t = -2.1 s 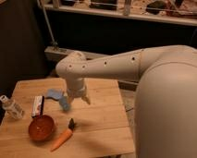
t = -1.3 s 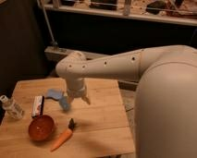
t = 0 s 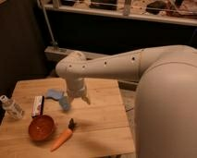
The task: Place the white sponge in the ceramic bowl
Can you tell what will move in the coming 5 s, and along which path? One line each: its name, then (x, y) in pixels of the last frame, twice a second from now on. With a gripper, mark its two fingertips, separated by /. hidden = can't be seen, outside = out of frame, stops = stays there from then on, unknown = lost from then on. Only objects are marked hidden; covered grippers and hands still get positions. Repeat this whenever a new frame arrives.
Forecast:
robot's right gripper: (69, 104)/(88, 102) (64, 102)/(83, 97) (62, 100)/(75, 89) (53, 95)/(61, 81) (51, 93)/(58, 79) (52, 94)/(58, 79) (52, 95)/(54, 80) (52, 94)/(54, 80) (51, 96)/(53, 82) (49, 100)/(51, 87) (50, 100)/(53, 87)

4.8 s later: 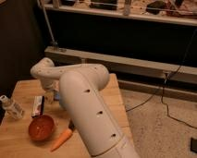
blue-gray sponge: (55, 95) (54, 95) (54, 94) (52, 93) (46, 94) (40, 105) (34, 121) (37, 127) (41, 126) (44, 125) (46, 126)
robot's right gripper: (49, 101)/(52, 88) (52, 101)/(55, 88) (53, 97)/(55, 93) (51, 90)/(52, 89) (46, 92)/(46, 91) (40, 104)/(40, 103) (34, 120)/(34, 119) (36, 133)/(36, 120) (41, 135)/(42, 114) (41, 134)/(43, 114) (41, 126)/(46, 106)

